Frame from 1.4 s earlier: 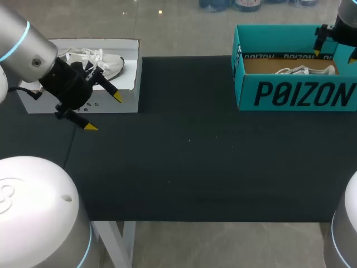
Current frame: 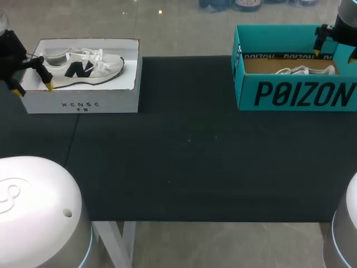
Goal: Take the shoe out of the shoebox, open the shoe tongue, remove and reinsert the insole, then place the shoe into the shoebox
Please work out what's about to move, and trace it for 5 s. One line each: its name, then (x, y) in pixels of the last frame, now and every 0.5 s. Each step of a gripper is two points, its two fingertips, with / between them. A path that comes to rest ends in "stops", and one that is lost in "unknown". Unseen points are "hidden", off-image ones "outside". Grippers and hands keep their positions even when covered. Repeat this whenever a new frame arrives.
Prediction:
robot's left gripper: (50, 91)/(25, 95) (43, 83)/(17, 85) (35, 67)/(9, 66) (42, 64)/(18, 63) (49, 57)/(25, 57) (52, 58)/(29, 59) (56, 60)/(32, 60) (56, 60)/(33, 61) (54, 60)/(35, 61) (46, 61)/(43, 61) (44, 61)/(43, 61)

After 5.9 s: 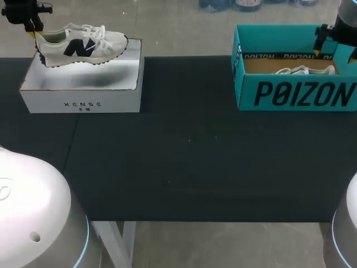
white sneaker with black logo: (80, 46) (107, 48) (145, 75) (178, 111) (193, 133) (198, 147) (200, 156) stops
robot's left gripper: (39, 38)/(37, 38) (60, 32)/(58, 32) (98, 58)/(96, 58) (131, 94)/(129, 93) (148, 116)/(146, 116) (152, 134)/(150, 133) (156, 145)/(154, 144) (156, 147)/(154, 147) (163, 133)/(140, 135) (143, 136)/(115, 147) (125, 144)/(104, 165)

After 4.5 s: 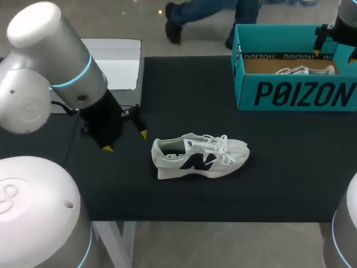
robot's left gripper: (143, 136)/(115, 147) (125, 144)/(104, 165) (119, 145)/(103, 169) (119, 142)/(105, 169) (121, 146)/(113, 175) (119, 155)/(116, 181) (127, 155)/(127, 178) (136, 155)/(137, 178) (148, 154)/(148, 177) (152, 150)/(152, 173) (155, 145)/(155, 168)

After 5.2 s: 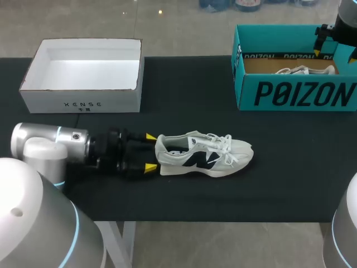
robot's left gripper: (156, 144)/(156, 166) (158, 149)/(157, 172) (162, 149)/(161, 172) (164, 149)/(164, 172) stops
robot's right gripper: (319, 54)/(347, 61) (319, 54)/(347, 61) (319, 54)/(347, 61) (319, 54)/(347, 61) (319, 54)/(347, 61) (319, 54)/(347, 61) (319, 54)/(347, 61) (297, 62)/(326, 67) (255, 90)/(286, 93) (239, 99)/(269, 100) (236, 103)/(267, 104)

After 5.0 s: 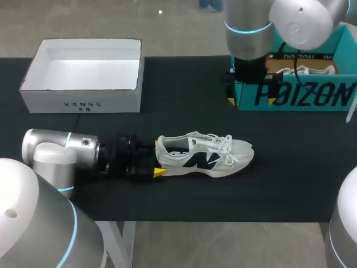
robot's right gripper: (236, 103)/(267, 104) (218, 121)/(250, 123) (197, 136)/(228, 137) (183, 148)/(212, 147) (182, 148)/(209, 145) (190, 147)/(217, 142) (195, 144)/(216, 141) (208, 139)/(216, 138) (221, 134)/(222, 134) (231, 131)/(233, 131) (218, 131)/(236, 132)

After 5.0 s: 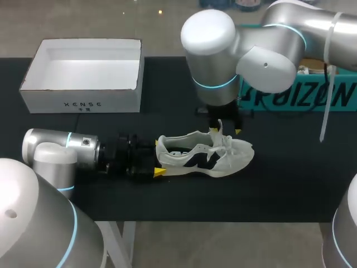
robot's right gripper: (218, 131)/(236, 132) (237, 131)/(238, 131) (226, 130)/(239, 130) (208, 141)/(238, 131) (216, 151)/(236, 133) (213, 160)/(219, 136) (195, 158)/(195, 149) (187, 147)/(187, 147) (193, 143)/(193, 143) (198, 142)/(198, 142) (202, 145)/(202, 143)

